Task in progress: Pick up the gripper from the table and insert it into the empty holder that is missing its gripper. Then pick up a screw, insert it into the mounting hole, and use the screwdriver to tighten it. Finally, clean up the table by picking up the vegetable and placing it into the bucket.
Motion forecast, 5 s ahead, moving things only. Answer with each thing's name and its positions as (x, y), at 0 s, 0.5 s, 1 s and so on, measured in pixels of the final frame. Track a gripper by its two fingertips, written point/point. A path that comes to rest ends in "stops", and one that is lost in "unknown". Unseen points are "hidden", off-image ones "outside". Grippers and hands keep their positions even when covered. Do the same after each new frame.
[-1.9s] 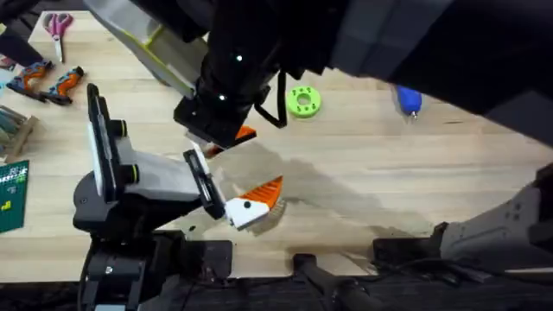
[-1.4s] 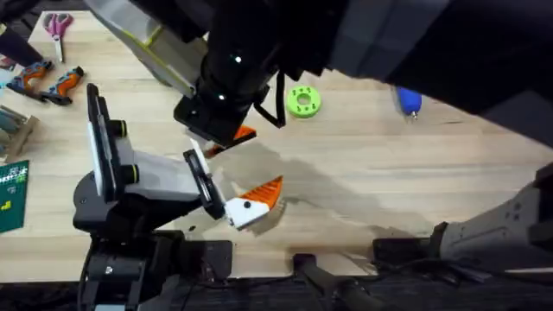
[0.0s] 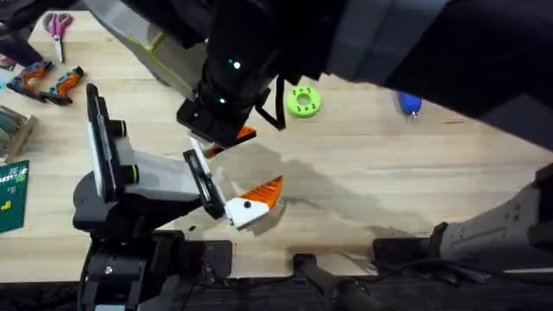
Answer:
small black screw: hidden hidden hidden (213, 136) (213, 136) (221, 151) (225, 158) stops
left gripper: (257, 133)/(283, 176) (257, 133)/(283, 176) (256, 133)/(282, 176) (256, 132)/(282, 175) (256, 132)/(282, 175) (263, 145)/(273, 161) (267, 151)/(269, 154) stops
right gripper: (212, 134)/(215, 136) (212, 134)/(215, 136) (211, 130)/(216, 142) (210, 87)/(220, 111) outside (404, 10)/(445, 2) (400, 26)/(441, 19) (393, 55)/(435, 49) (383, 78)/(425, 73) (385, 80)/(415, 76) (398, 74)/(419, 72)

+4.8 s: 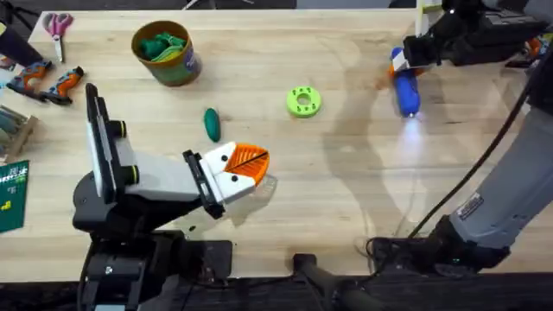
blue electric screwdriver: (404, 82) (413, 78) (395, 71) (330, 67) (241, 65) (199, 73) (189, 74) (189, 76) (189, 73) (188, 69) (186, 74)
right gripper: (392, 75)/(412, 73) (397, 65)/(414, 63) (378, 54)/(388, 51) (315, 64)/(326, 41) (225, 81)/(238, 32) (182, 93)/(196, 42) (170, 92)/(184, 44) (170, 93)/(183, 47) (170, 90)/(183, 45) (169, 86)/(183, 42) (167, 90)/(181, 47)

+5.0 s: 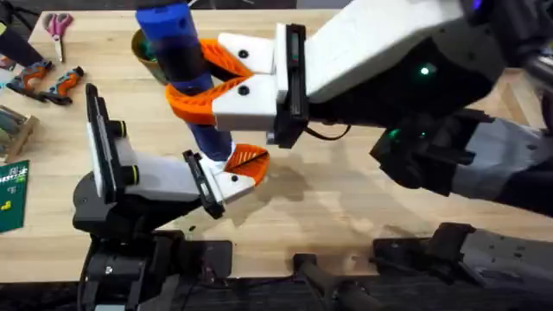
blue electric screwdriver: (186, 74) (183, 68) (186, 75) (188, 77) (188, 77) (195, 30) (271, 25) (346, 20) (363, 30) (366, 44) (368, 52)
right gripper: (167, 90)/(181, 47) (164, 84)/(179, 40) (167, 89)/(181, 46) (168, 91)/(181, 48) (168, 91)/(181, 48) (165, 28)/(185, 0) (253, 28)/(263, 5) (340, 28)/(342, 11) (357, 48)/(357, 21) (356, 72)/(355, 32) (364, 65)/(364, 27)

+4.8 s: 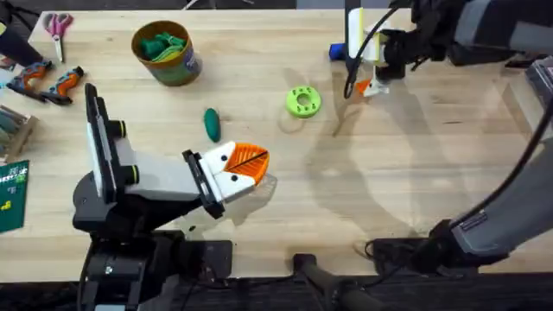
small black screw: (225, 158) (225, 158) (201, 141) (164, 127) hidden hidden hidden hidden hidden hidden hidden
green toy cucumber: (212, 124) (212, 124) (212, 124) (212, 124) (212, 124) (212, 124) (212, 124) (211, 125) (204, 119) (174, 86) (144, 52)
left gripper: (267, 151)/(269, 154) (267, 151)/(269, 154) (244, 134)/(266, 153) (201, 112)/(245, 130) (178, 113)/(220, 110) (188, 125)/(230, 115) (193, 130)/(230, 123) (201, 133)/(224, 128) (200, 124)/(210, 123) (169, 90)/(181, 88) (138, 55)/(152, 52)
right gripper: (356, 86)/(354, 38) (377, 32)/(378, 11) (411, 16)/(413, 0) (439, 26)/(441, 0) (437, 28)/(439, 0) (430, 30)/(433, 0) stops

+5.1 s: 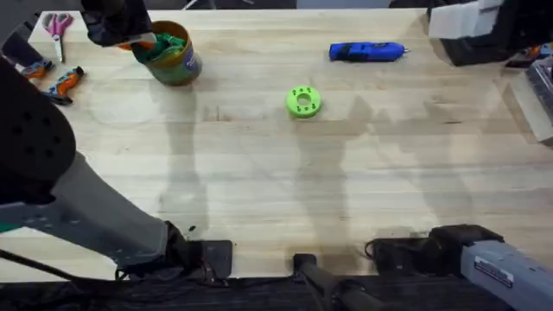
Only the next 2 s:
green toy cucumber: (138, 46) (148, 39) (149, 41) (155, 39) (160, 37)
left gripper: (132, 48)/(146, 45) (141, 41)/(155, 38) (143, 43)/(156, 40) (111, 37)/(152, 31) (86, 32)/(148, 23)

